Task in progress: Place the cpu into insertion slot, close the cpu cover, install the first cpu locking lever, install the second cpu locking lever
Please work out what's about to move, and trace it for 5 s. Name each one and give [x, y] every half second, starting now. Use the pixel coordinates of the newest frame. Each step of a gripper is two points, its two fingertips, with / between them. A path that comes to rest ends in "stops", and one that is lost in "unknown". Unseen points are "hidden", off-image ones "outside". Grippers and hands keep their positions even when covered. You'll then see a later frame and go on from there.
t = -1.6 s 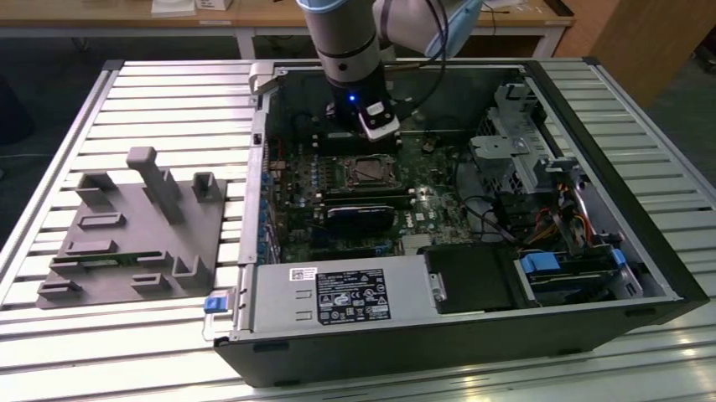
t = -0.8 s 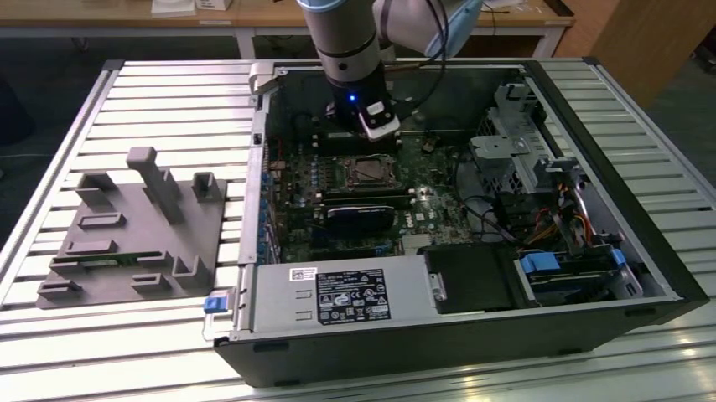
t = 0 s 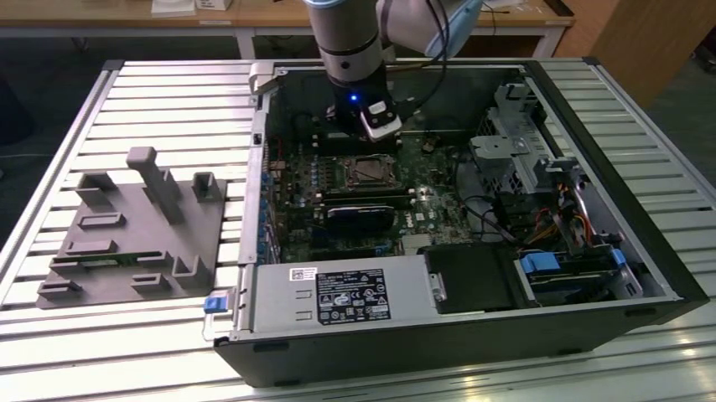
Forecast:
gripper: [375, 153]/[374, 153] [374, 157]/[373, 157] [373, 160]/[372, 160] [371, 163]/[371, 163] [371, 166]/[371, 166] stops

